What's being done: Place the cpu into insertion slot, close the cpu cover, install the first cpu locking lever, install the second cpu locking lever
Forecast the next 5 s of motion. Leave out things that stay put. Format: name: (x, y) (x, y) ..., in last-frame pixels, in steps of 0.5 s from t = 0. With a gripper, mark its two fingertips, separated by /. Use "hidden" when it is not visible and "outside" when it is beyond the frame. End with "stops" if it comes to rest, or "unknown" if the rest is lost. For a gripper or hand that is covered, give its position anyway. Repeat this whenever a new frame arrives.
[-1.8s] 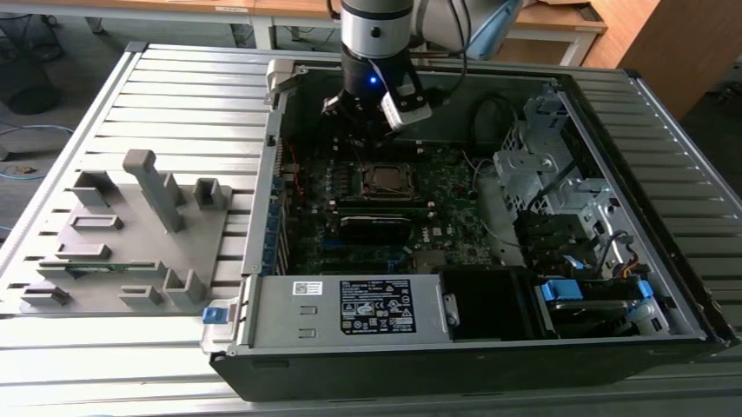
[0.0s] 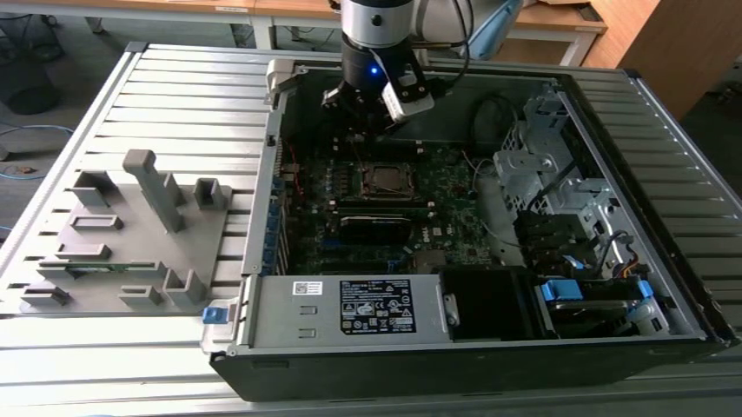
gripper: (374, 153)/(374, 153) (374, 153)/(374, 153) (372, 153)/(372, 153) (368, 153)/(368, 153) (363, 153)/(362, 153) (358, 153)/(357, 153) (357, 153)/(356, 153) (356, 152)/(356, 152) (353, 152)/(353, 152) (350, 152)/(349, 152) (347, 147)/(347, 147)

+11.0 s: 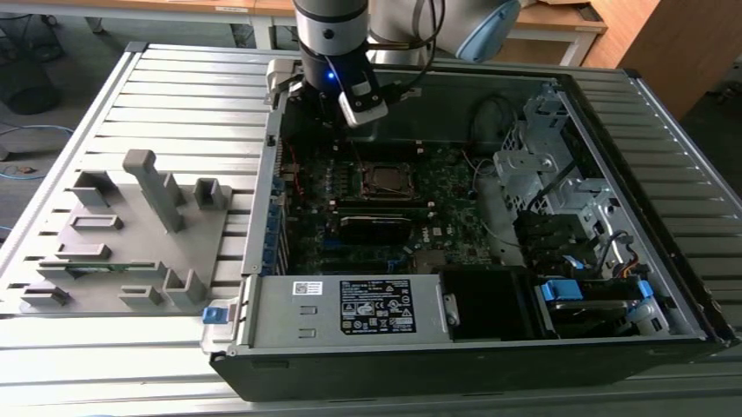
metal CPU locking lever: (354, 149) (354, 149) (357, 147) (359, 146) (367, 146) (379, 152) stops
gripper: (344, 139)/(343, 139) (346, 138)/(345, 138) (351, 138)/(350, 138) (358, 138)/(358, 138) (365, 138)/(365, 138) (371, 138)/(370, 138) stops

